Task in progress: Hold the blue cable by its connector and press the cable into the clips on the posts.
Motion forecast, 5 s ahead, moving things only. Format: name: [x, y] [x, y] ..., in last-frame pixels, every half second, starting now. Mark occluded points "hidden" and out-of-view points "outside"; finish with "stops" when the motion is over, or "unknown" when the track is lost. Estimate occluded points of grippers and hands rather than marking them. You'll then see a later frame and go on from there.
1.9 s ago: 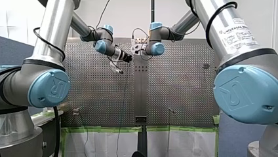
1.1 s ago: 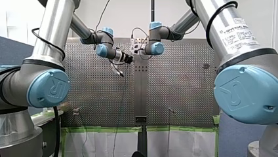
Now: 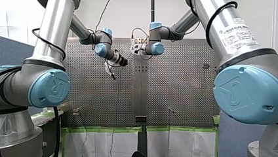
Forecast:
blue cable: [117, 100] [115, 98] [108, 93] [103, 91] [99, 88] [94, 86] [90, 85] [87, 86] [84, 86] stops
robot's left gripper: [127, 64] [122, 63] [117, 56] [111, 55] [107, 52] [101, 46] [95, 42] [91, 43] [87, 43] [85, 43] [84, 45]
robot's right gripper: [135, 50] [135, 51] [135, 52] [136, 56] [132, 54] [128, 47] [123, 44] [121, 42] [120, 40] [122, 40] [123, 40]

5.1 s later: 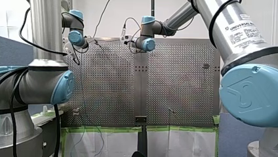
robot's left gripper: [85, 44] [85, 45] [85, 42] [86, 46] [86, 46] [85, 44] [86, 42] [86, 43] [86, 44] [86, 49] [86, 52]
robot's right gripper: [124, 40] [125, 41] [128, 41] [131, 42] [136, 42] [138, 45] [137, 45] [137, 46] stops

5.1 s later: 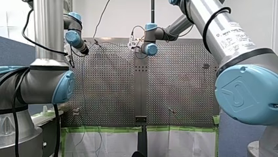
blue cable: [83, 88] [88, 87] [92, 87] [87, 87] [88, 87] stops
robot's left gripper: [86, 51] [89, 45] [92, 40] [92, 39] [91, 41] [92, 40] [92, 40] [94, 40] [99, 36] [102, 34] [104, 40]
robot's right gripper: [135, 47] [134, 47] [134, 47] [137, 49] [137, 49] [137, 49] [137, 49] [137, 49] [137, 49] [138, 49] [140, 49]

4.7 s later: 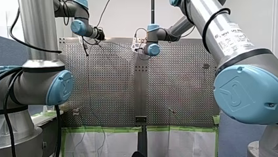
robot's left gripper: [103, 36] [104, 43] [108, 37] [113, 44] [109, 43] [107, 41] [107, 45] [108, 45] [109, 44] [106, 45] [107, 49]
robot's right gripper: [140, 49] [140, 49] [140, 49] [139, 49] [139, 49] [139, 49] [139, 49] [139, 49] [139, 49] [139, 50] [139, 56]

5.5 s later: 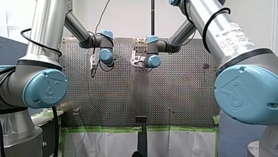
blue cable: [88, 88] [93, 91] [97, 96] [99, 98] [100, 99] [102, 100] [103, 100] [104, 100] [105, 100] [108, 101] [109, 100]
robot's left gripper: [111, 63] [114, 72] [118, 81] [119, 91] [120, 99] [124, 102] [128, 105] [138, 109] [141, 114] [147, 111] [152, 113]
robot's right gripper: [139, 64] [140, 73] [145, 91] [149, 105] [151, 107] [153, 108] [158, 116] [163, 112] [173, 115] [180, 114] [186, 113]

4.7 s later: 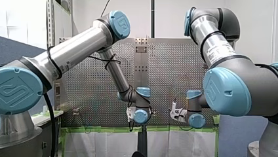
blue cable: [109, 101] [110, 100] [112, 100] [114, 100] [115, 100] [116, 101] [117, 99] [118, 98] stops
robot's left gripper: [149, 109] [155, 117] [157, 125] [161, 123] [166, 115] [166, 109] [165, 110] [166, 113] [165, 112] stops
robot's right gripper: [182, 113] [189, 112] [195, 111] [195, 117] [194, 116] [196, 114] [198, 117] [199, 117] [198, 117] stops

